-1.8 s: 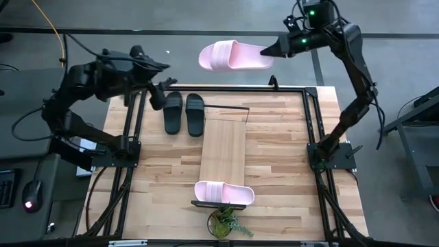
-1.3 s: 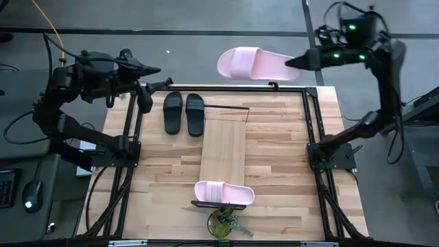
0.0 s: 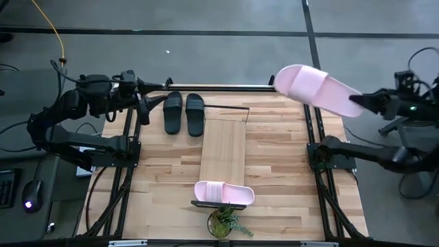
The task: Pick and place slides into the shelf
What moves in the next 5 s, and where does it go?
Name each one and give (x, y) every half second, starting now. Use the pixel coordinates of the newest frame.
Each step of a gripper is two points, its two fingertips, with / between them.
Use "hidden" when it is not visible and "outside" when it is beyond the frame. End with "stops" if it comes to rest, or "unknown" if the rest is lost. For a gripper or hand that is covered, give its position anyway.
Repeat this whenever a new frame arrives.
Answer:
pink slide sandal: (318, 91) (292, 98) (265, 105) (239, 123) (225, 142) (220, 155) (223, 162) (226, 168) (225, 171) stops
robot's right gripper: (347, 93)/(347, 93) (312, 99)/(312, 99) (288, 106)/(287, 106) (260, 129)/(259, 129) (247, 141)/(248, 141) (241, 157)/(241, 157) (241, 160)/(242, 160) (244, 165)/(245, 165) (246, 169)/(247, 169) (242, 174)/(243, 174) (242, 172)/(243, 172)

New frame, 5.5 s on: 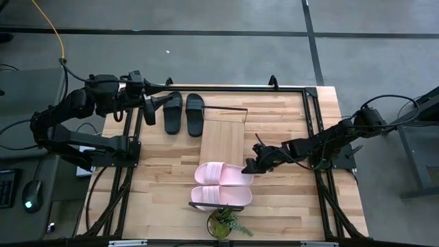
robot's left gripper: (169, 88)/(172, 96) (169, 86)/(172, 95) (168, 87)/(172, 95) (170, 97)/(173, 105) (176, 104)/(178, 112) (167, 106)/(171, 113) (164, 104)/(166, 113) (168, 105)/(171, 113) (167, 111)/(170, 119) (169, 111)/(175, 117) (167, 108)/(174, 107)
robot's right gripper: (241, 173)/(245, 173) (242, 169)/(248, 169) (242, 166)/(248, 166) (238, 145)/(243, 146) (234, 126)/(235, 128) (236, 115)/(235, 117) (237, 113)/(236, 116) (236, 115)/(235, 117) (236, 116)/(235, 119) (236, 118)/(235, 120) (235, 124)/(234, 126)

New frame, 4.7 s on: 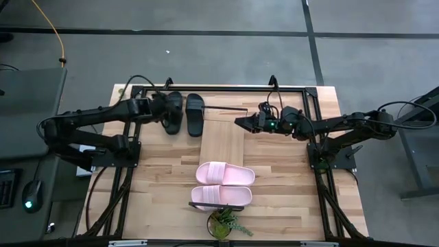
robot's left gripper: (166, 108)/(173, 111) (170, 113)/(176, 110) (166, 118)/(169, 112) (166, 118)/(169, 112) (167, 112)/(170, 106) (168, 110)/(171, 104) (172, 108)/(175, 102) (170, 107)/(173, 101) (175, 106)/(177, 100) (176, 102)/(177, 101) (179, 101)/(179, 100)
robot's right gripper: (236, 120)/(234, 122) (235, 125)/(234, 127) (235, 129)/(234, 131) (235, 128)/(234, 130) stops

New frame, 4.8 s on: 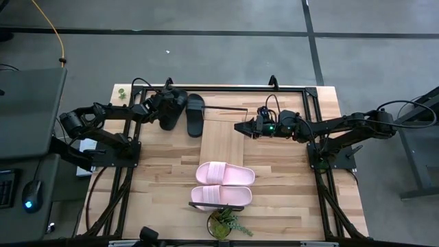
black slide sandal: (174, 109) (175, 107) (175, 100) (177, 95) (184, 100) (183, 100) (192, 110) (201, 120) (210, 128) (216, 127) (222, 127)
robot's left gripper: (177, 101)/(178, 101) (180, 99)/(180, 99) (180, 94)/(180, 94) (181, 93)/(181, 93) (184, 101)/(184, 101) (184, 103)/(184, 103) (192, 123)/(192, 123) (210, 132)/(210, 132) (213, 131)/(213, 131) (222, 129)/(222, 129) (225, 130)/(225, 130)
robot's right gripper: (234, 125)/(234, 128) (234, 125)/(234, 128) (234, 126)/(234, 128) (234, 126)/(234, 129) (235, 119)/(235, 122) (238, 110)/(236, 112) (250, 96)/(247, 96) (256, 93)/(252, 93) (255, 95)/(251, 96) stops

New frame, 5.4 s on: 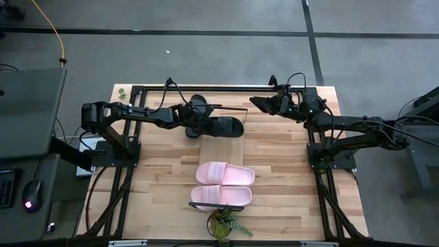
robot's left gripper: (223, 130)/(223, 130) (223, 131)/(223, 131) (226, 129)/(226, 129) (227, 130)/(227, 130) (226, 129)/(228, 130) (226, 127)/(230, 128) (222, 124)/(228, 128) (214, 126)/(220, 131) (208, 124)/(214, 129) (204, 122)/(211, 125) (193, 117)/(201, 118)
robot's right gripper: (254, 97)/(250, 98) (254, 97)/(250, 98) (252, 101)/(248, 102) (251, 103)/(248, 103) (250, 103)/(248, 104) (250, 103)/(248, 104) (250, 103)/(247, 104) (249, 105)/(247, 106) (248, 107)/(246, 108) (248, 107)/(246, 108) (246, 114)/(245, 115)

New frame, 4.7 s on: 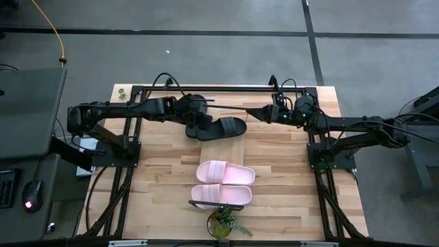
robot's left gripper: (202, 122)/(209, 124) (197, 117)/(204, 115) (190, 122)/(197, 118) (186, 117)/(191, 112) (190, 112)/(194, 107) (191, 113)/(196, 108) (194, 112)/(199, 106) (194, 111)/(198, 105) (193, 105)/(196, 98) (195, 102)/(196, 100) (196, 102)/(196, 101)
robot's right gripper: (247, 109)/(246, 110) (246, 115)/(245, 116) (246, 116)/(245, 117) (246, 116)/(246, 117) (246, 115)/(246, 115) (246, 116)/(246, 117) stops

